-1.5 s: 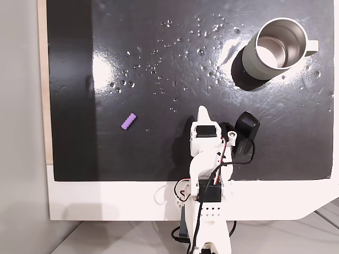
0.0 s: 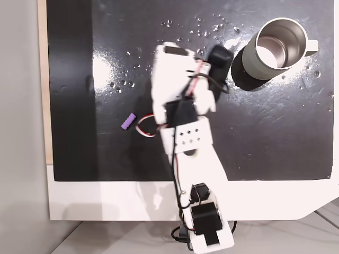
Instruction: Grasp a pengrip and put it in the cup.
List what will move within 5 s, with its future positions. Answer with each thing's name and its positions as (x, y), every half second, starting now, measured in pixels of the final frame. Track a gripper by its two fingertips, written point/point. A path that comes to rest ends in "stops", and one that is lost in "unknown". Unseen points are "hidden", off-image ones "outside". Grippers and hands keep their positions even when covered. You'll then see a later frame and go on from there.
gripper: (163, 52)/(163, 52) (110, 95)/(110, 95) (135, 125)/(129, 113) (137, 126)/(129, 113) (135, 127)/(129, 119) (135, 127)/(134, 127) (143, 119)/(142, 118) (184, 110)/(184, 110) (238, 115)/(238, 114) (277, 88)/(276, 87) (288, 53)/(288, 53)

